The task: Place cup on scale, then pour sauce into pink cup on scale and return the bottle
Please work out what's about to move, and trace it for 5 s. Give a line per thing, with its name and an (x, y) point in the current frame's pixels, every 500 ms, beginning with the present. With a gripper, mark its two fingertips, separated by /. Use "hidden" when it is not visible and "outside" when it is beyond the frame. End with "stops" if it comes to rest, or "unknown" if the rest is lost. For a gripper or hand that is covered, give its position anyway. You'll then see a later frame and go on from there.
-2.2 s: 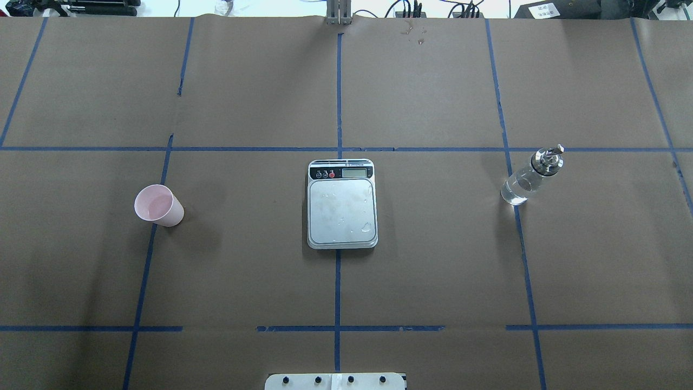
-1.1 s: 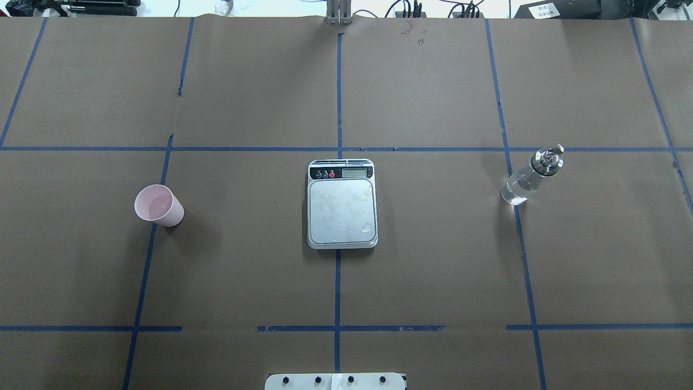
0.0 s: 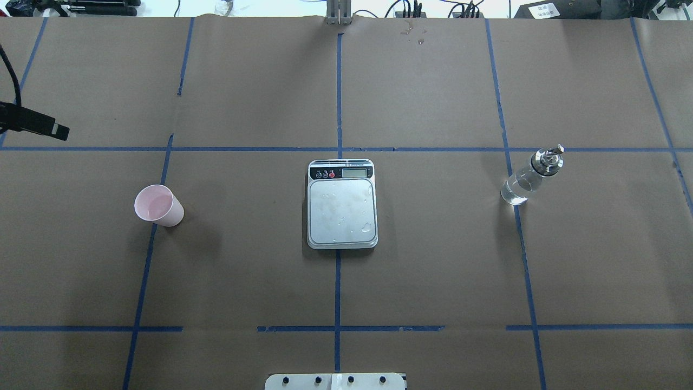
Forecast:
pink cup: (159, 206) (159, 206) (159, 206) (159, 206) (159, 206) (159, 206) (159, 206) (159, 206) (158, 206) (175, 194) (220, 181)
robot's left gripper: (20, 124)/(61, 133) (79, 161)/(122, 162) (100, 179)/(143, 176) (114, 196)/(156, 194) (119, 201)/(161, 199) (121, 202)/(162, 201) (125, 206)/(161, 204) (135, 209)/(158, 208) (145, 210)/(146, 210) (144, 205)/(145, 205) (194, 180)/(196, 180)

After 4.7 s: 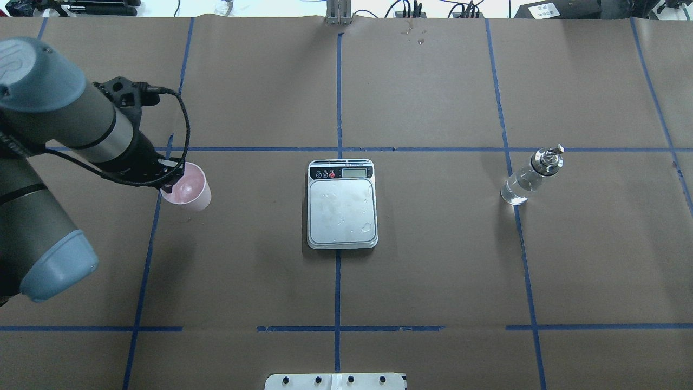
pink cup: (186, 186) (247, 177) (306, 170) (341, 190) (344, 194) stops
robot's left gripper: (161, 193)/(163, 193) (226, 173)/(227, 173) (296, 180)/(297, 179) (324, 193)/(325, 193) (329, 204)/(330, 203) (329, 204)/(330, 203) (327, 204)/(332, 202) (313, 203)/(344, 190) (302, 188)/(346, 170) (255, 166)/(304, 151) (201, 159)/(252, 150)
robot's right gripper: outside outside outside outside outside outside outside outside (683, 200)/outside (614, 218)/(671, 226) (556, 205)/(604, 210)

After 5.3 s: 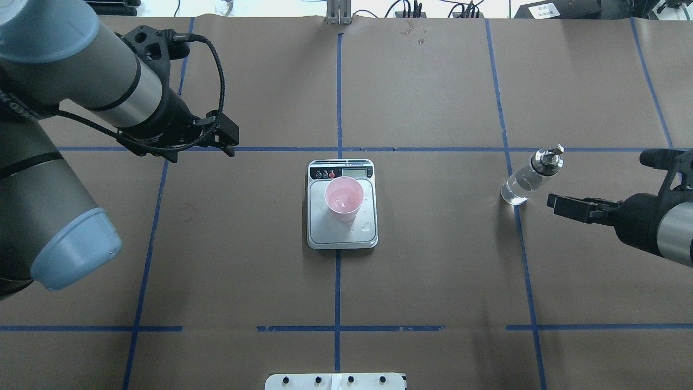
robot's left gripper: (183, 158)/(234, 152) (140, 139)/(192, 140) (84, 115)/(135, 126) (15, 96)/(65, 116) outside/(35, 106) outside/(30, 100) outside/(23, 93) outside/(7, 88) outside/(6, 88) stops
robot's right gripper: (549, 200)/(592, 202) (539, 209)/(582, 208) (541, 211)/(586, 208) (533, 201)/(577, 198) (530, 197)/(574, 195) (520, 188)/(564, 187) (514, 179)/(556, 178) (509, 174)/(551, 174) (507, 171)/(549, 172) (510, 167)/(545, 168) (513, 153)/(543, 153)

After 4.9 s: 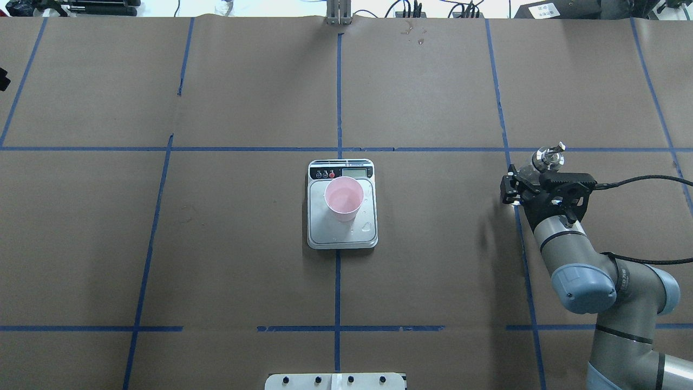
clear bottle with metal spout: (533, 175) (532, 156) (532, 137) (525, 126) (512, 124) (494, 139) (475, 154) (451, 170) (439, 171) (436, 169) (434, 167)
robot's left gripper: outside/(5, 86) outside outside outside outside outside outside outside outside stops
robot's right gripper: (512, 159)/(541, 160) (513, 140)/(545, 136) (511, 123)/(544, 116) (502, 119)/(536, 109) (499, 117)/(533, 102) (501, 119)/(534, 104) (468, 143)/(498, 128) (440, 162)/(466, 148) (430, 164)/(453, 151) (431, 160)/(448, 146) (429, 159)/(442, 146)

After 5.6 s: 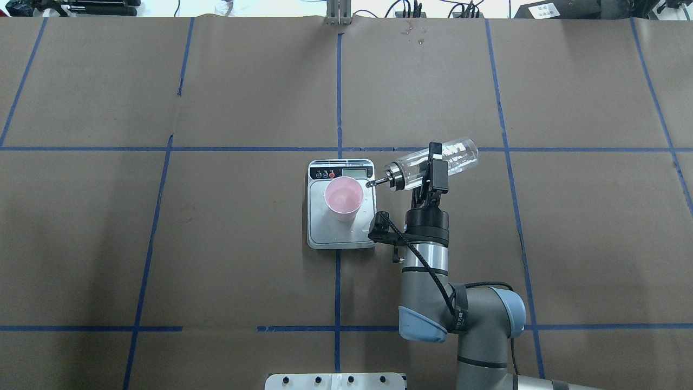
clear bottle with metal spout: (431, 165) (429, 162) (427, 160) (429, 156) (431, 152) (433, 150) (436, 148) (439, 152) (436, 155) (427, 161) (418, 167)
robot's right gripper: (425, 157)/(434, 143) (424, 154)/(429, 141) (424, 152)/(426, 138) (427, 148)/(425, 135) (432, 144)/(424, 132) (436, 138)/(425, 128) (437, 138)/(429, 127) (438, 142)/(435, 130) (431, 146)/(435, 133) (420, 153)/(431, 139) (407, 161)/(426, 146)

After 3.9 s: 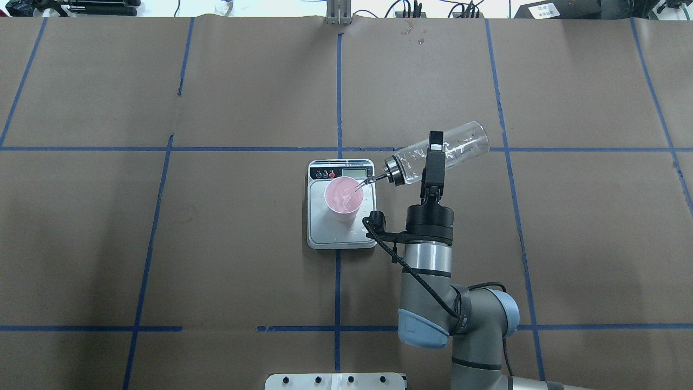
clear bottle with metal spout: (439, 154) (429, 160) (420, 166) (414, 168) (413, 168) (450, 163) (487, 158) (523, 155) (553, 150) (541, 159) (532, 168)
robot's right gripper: (433, 145)/(435, 132) (422, 151)/(432, 137) (411, 159)/(428, 145) (398, 163)/(422, 148) (399, 157)/(429, 143) (430, 154)/(463, 142) (484, 152)/(517, 144) (520, 143)/(549, 147) (535, 139)/(564, 144) (521, 147)/(551, 149) (512, 162)/(542, 162)

